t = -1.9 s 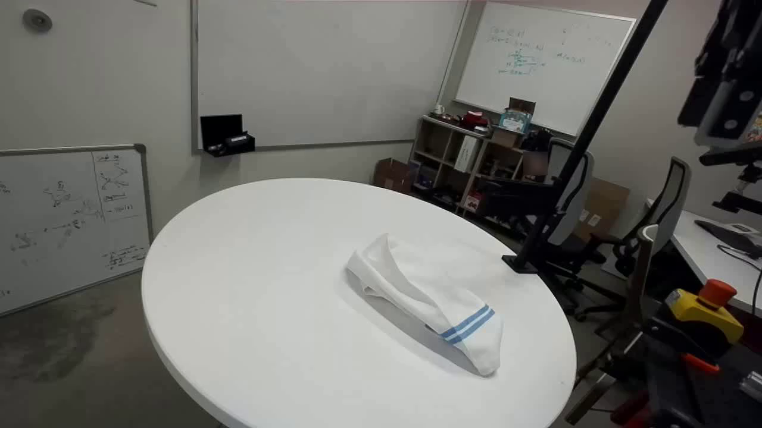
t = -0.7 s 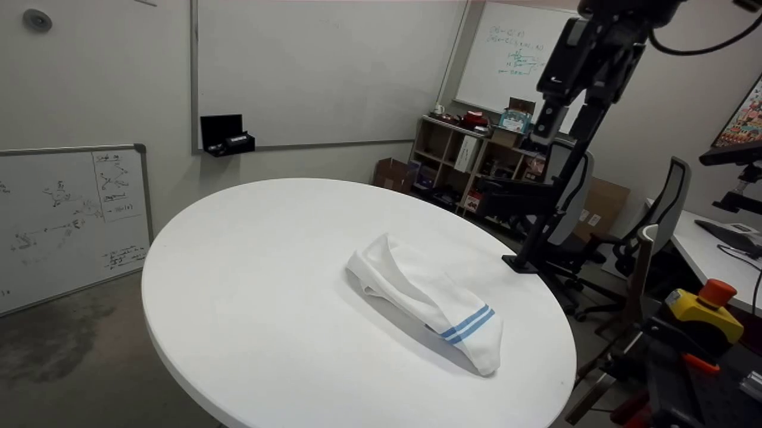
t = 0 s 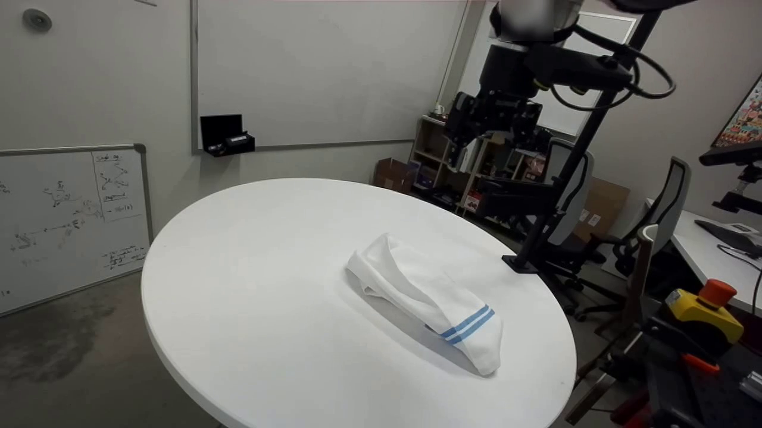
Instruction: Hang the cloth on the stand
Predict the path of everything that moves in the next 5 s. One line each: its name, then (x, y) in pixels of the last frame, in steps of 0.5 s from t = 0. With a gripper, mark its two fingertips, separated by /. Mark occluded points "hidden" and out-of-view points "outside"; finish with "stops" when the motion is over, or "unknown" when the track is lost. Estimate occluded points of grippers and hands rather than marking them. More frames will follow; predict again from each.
gripper: (496, 168)/(454, 170) (452, 188)/(412, 194) (435, 215)/(397, 228) (428, 234)/(391, 250) (431, 243)/(395, 261) (427, 257)/(405, 269) (420, 264)/(414, 268) (419, 256)/(397, 266) (423, 249)/(388, 268) (415, 265)/(391, 279) (401, 266)/(397, 268)

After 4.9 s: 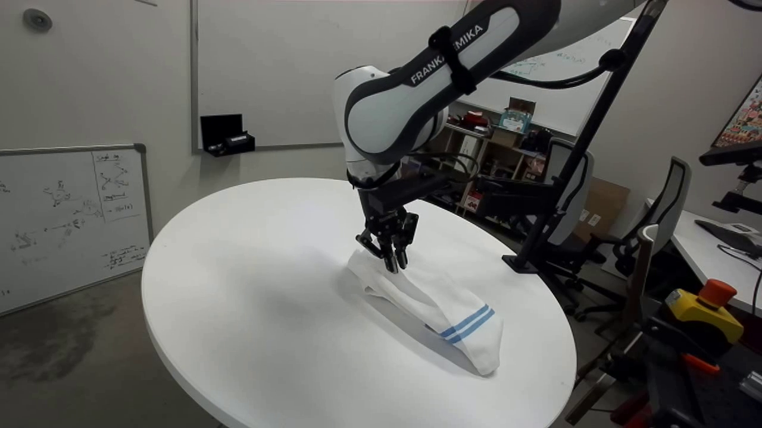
white cloth with blue stripes: (429, 301) (425, 296) (429, 277) (443, 254) (482, 218) (542, 168) (566, 154) (583, 158) (577, 170) (554, 174) (529, 174)
gripper: (404, 267)/(395, 273) (400, 254)/(400, 254) (420, 223)/(419, 224) (473, 183)/(472, 183) (538, 118)/(537, 118) (597, 45)/(596, 44) (634, 9)/(633, 8) (637, 35)/(636, 35) (626, 62)/(625, 61) (588, 74)/(587, 74) (545, 77)/(544, 77)

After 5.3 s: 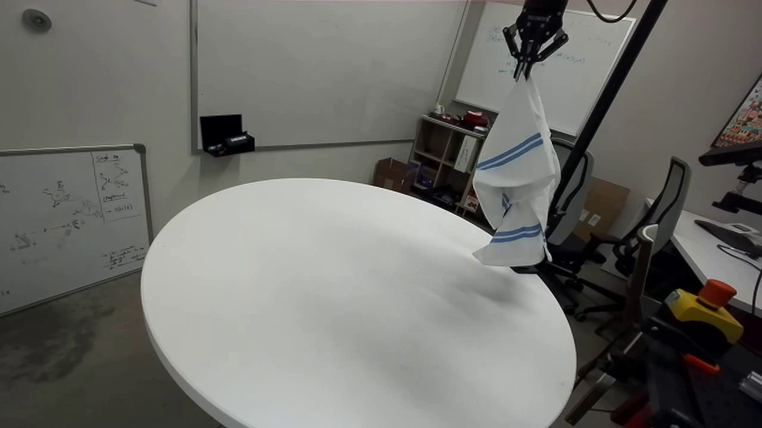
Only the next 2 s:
white cloth with blue stripes: (517, 176) (512, 183) (505, 204) (492, 221) (492, 221)
gripper: (521, 84)/(521, 83) (509, 85)/(509, 85) (511, 86)/(494, 86) (518, 79)/(484, 78) (503, 58)/(466, 54)

